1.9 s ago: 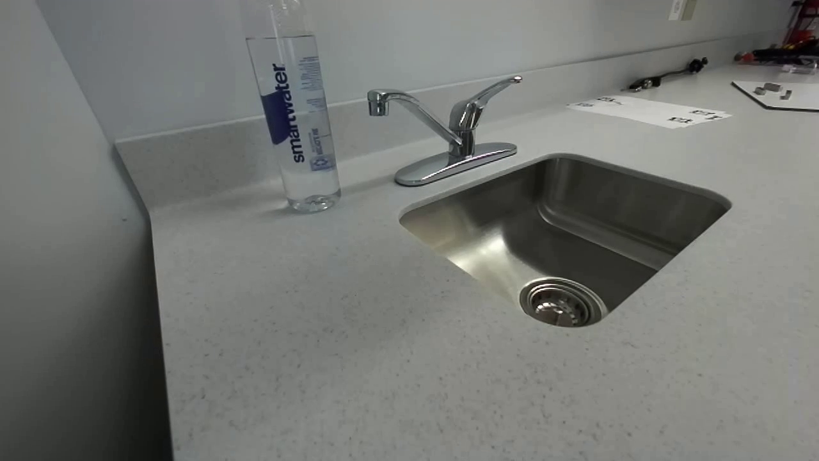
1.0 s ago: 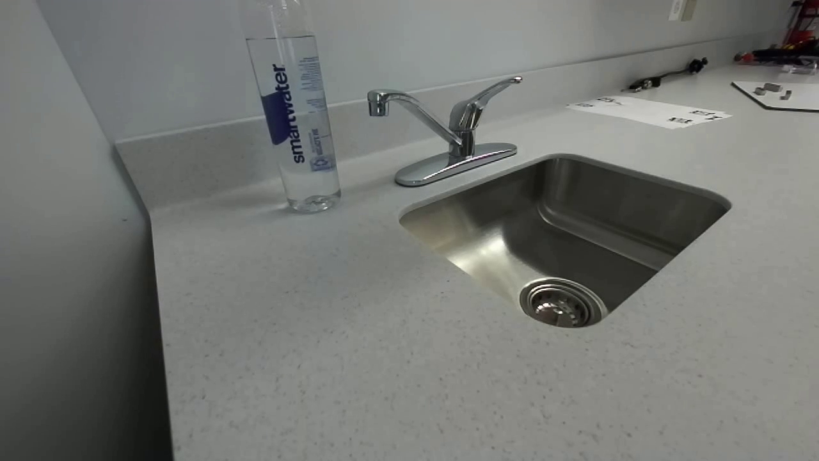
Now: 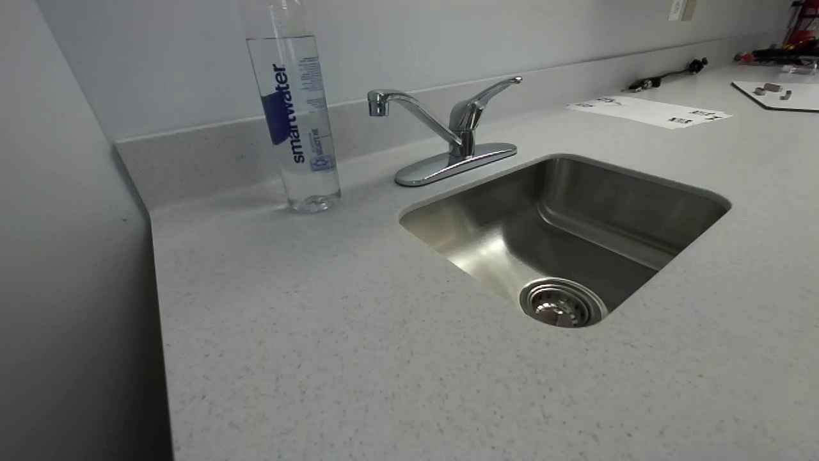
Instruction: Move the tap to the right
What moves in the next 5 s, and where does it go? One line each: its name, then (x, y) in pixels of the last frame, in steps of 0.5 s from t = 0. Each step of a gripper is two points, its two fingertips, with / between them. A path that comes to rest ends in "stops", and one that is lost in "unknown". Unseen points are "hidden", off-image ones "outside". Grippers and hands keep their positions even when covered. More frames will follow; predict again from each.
chrome tap spout: (415, 113) (415, 113) (415, 113) (415, 113) (415, 113) (415, 113) (415, 113) (419, 113) (442, 113) (465, 114) (488, 113)
black robot gripper: outside outside outside (430, 43)/(473, 41) (412, 63)/(455, 58) (384, 72)/(429, 65) (369, 99)/(415, 90) (360, 112)/(408, 101) (383, 115)/(427, 105) (406, 118)/(447, 109) (431, 120)/(469, 113)

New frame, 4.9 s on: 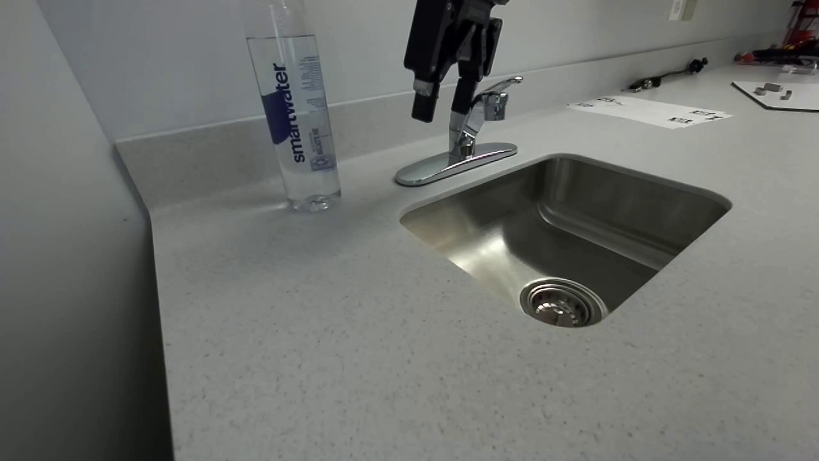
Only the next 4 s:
chrome tap spout: (482, 114) (504, 111) (523, 108) (532, 106) stops
black robot gripper: (422, 120)/(461, 113) (456, 120)/(491, 113) (489, 119)/(521, 112) (520, 115)/(549, 108) (537, 114)/(564, 106) outside outside outside outside

